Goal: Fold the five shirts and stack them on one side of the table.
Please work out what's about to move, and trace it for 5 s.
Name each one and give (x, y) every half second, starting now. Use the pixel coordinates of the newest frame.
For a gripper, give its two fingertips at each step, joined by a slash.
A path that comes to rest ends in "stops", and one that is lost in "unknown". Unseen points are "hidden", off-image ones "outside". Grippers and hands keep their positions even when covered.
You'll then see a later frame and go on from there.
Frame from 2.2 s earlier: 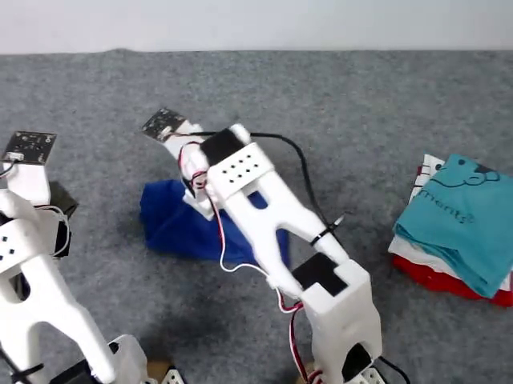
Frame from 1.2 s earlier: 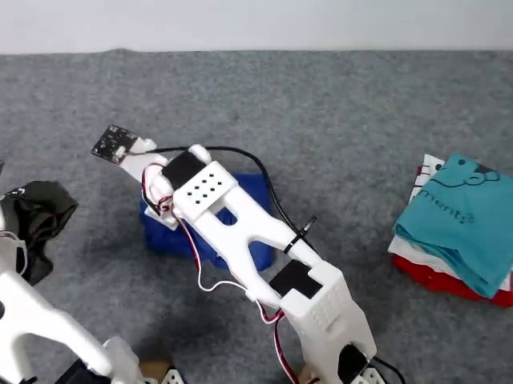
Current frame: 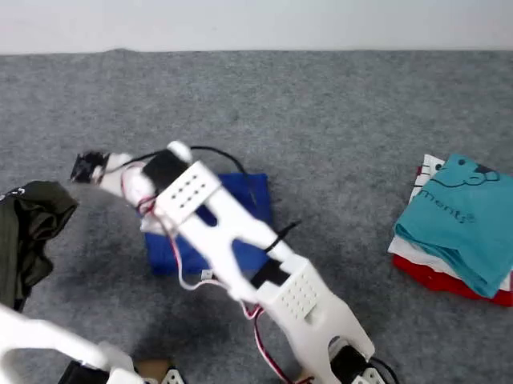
blue shirt: (207, 222) (207, 222) (207, 222) (206, 222) (206, 222) (206, 222) (206, 222) (214, 221) (267, 204) (304, 188) (312, 182)
right gripper: (171, 235)/(180, 220) (203, 195)/(211, 186) (186, 194)/(194, 185) (169, 214)/(176, 204) (189, 191)/(199, 182) (208, 213)/(240, 206) (212, 222)/(235, 218) (232, 223)/(245, 221) (295, 194)/(303, 190) (321, 179)/(331, 174) (309, 184)/(320, 179)

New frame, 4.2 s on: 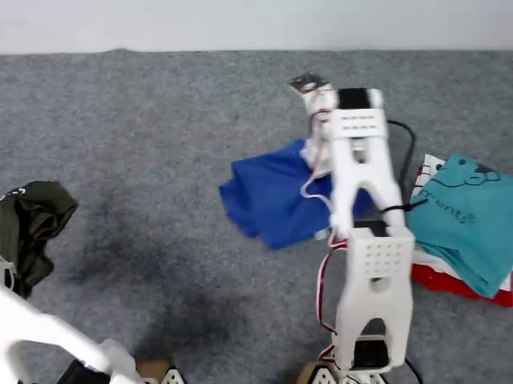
blue shirt: (300, 192) (308, 186) (315, 180) (323, 174) (323, 175) (323, 176) (323, 177) (323, 176) (330, 170) (362, 155) (410, 157)
right gripper: (329, 175)/(337, 171) (316, 181)/(326, 176) (304, 186)/(315, 181) (292, 192)/(304, 186) (302, 177)/(319, 178) (312, 162)/(335, 170) (320, 159)/(343, 170) (328, 171)/(342, 178) (341, 163)/(349, 169) (372, 145)/(381, 150) (425, 145)/(435, 152)

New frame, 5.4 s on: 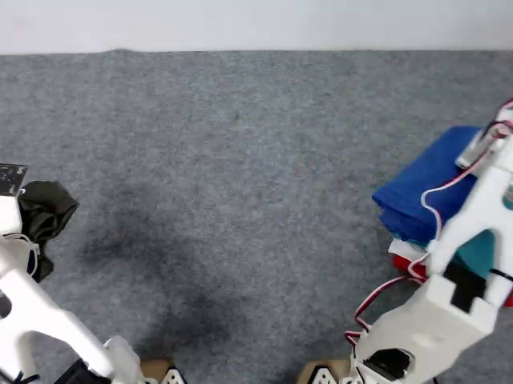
blue shirt: (444, 189) (453, 204) (453, 207) stops
dark olive green shirt: (24, 242) (24, 242) (24, 242) (24, 242) (24, 242) (23, 240) (39, 222) (104, 178) (148, 158) (132, 207) (127, 223)
left gripper: (20, 262)/(34, 263) (20, 262)/(36, 263) (20, 262)/(36, 263) (20, 262)/(36, 263) (12, 256)/(37, 261) (3, 252)/(30, 259) (23, 242)/(32, 245) (75, 212)/(84, 215) (99, 197)/(111, 200) (50, 226)/(65, 228) (69, 221)/(84, 224)
right gripper: (472, 173)/(481, 180) (490, 195)/(499, 204) (456, 198)/(476, 207) (415, 198)/(446, 206) (411, 194)/(444, 202) (396, 234)/(427, 241) (394, 239)/(425, 246) (391, 252)/(421, 259) (377, 259)/(406, 263) (337, 251)/(363, 246) (322, 249)/(348, 240)

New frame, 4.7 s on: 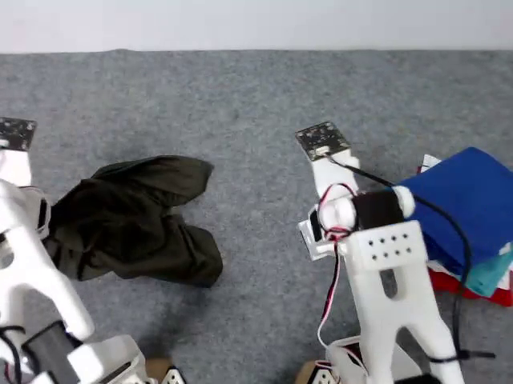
dark olive green shirt: (127, 223) (127, 223) (127, 223) (127, 223) (119, 213) (109, 219) (101, 230) (98, 234) (99, 233) (123, 213) (162, 182)
left gripper: (34, 235)/(50, 238) (86, 214)/(102, 218) (138, 193)/(154, 198) (191, 171)/(206, 178) (139, 119)/(150, 124) outside outside outside outside outside (36, 158)/(45, 162)
right gripper: (323, 249)/(349, 240) (322, 249)/(348, 240) (321, 249)/(347, 240) (320, 250)/(345, 240) (320, 250)/(345, 240) (297, 252)/(320, 238) (221, 256)/(240, 235) (163, 265)/(177, 243) (148, 253)/(156, 239) (182, 186)/(189, 177) (239, 92)/(246, 83)

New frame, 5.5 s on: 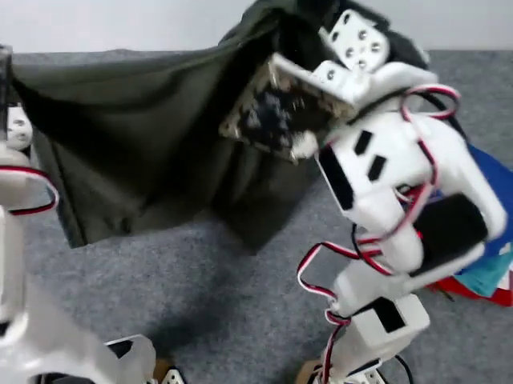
dark olive green shirt: (186, 130) (207, 149) (220, 193) (222, 224) (223, 224) (224, 224) (225, 223) (226, 221) (216, 223) (201, 229) (186, 234)
left gripper: (8, 70)/(18, 72) (5, 98)/(16, 102) (61, 168)/(70, 174) (106, 219)/(118, 230) (118, 233)/(141, 251) (161, 249)/(181, 269) (173, 246)/(183, 257) (170, 223)/(177, 231) (135, 209)/(143, 216) (87, 211)/(95, 216) (38, 212)/(46, 216)
right gripper: (311, 12)/(321, 5) (331, 37)/(343, 29) (308, 96)/(318, 88) (279, 140)/(286, 132) (283, 141)/(291, 133) (291, 140)/(298, 132) (297, 139)/(304, 131) (300, 138)/(307, 130) (281, 155)/(290, 144) (249, 183)/(263, 167) (218, 211)/(235, 190)

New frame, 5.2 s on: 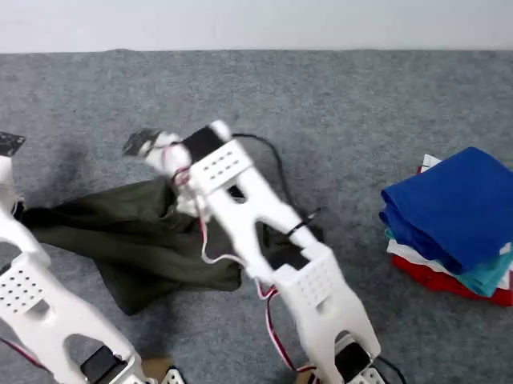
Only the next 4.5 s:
dark olive green shirt: (180, 236) (179, 236) (152, 215) (160, 179) (175, 194) (184, 210) (184, 217) (184, 222) stops
left gripper: (18, 212)/(26, 216) (13, 205)/(21, 209) (4, 162)/(13, 166) (15, 92)/(25, 97) (32, 124)/(41, 130) (58, 157)/(66, 164) (46, 185)/(54, 193) (38, 210)/(45, 218) (34, 217)/(42, 224) (33, 215)/(41, 222)
right gripper: (205, 222)/(224, 199) (186, 221)/(195, 209) (202, 164)/(208, 155) (246, 106)/(253, 98) (253, 122)/(261, 112) (225, 168)/(232, 158) (210, 189)/(224, 170) (205, 211)/(224, 188) (210, 259)/(228, 237) (216, 246)/(234, 226)

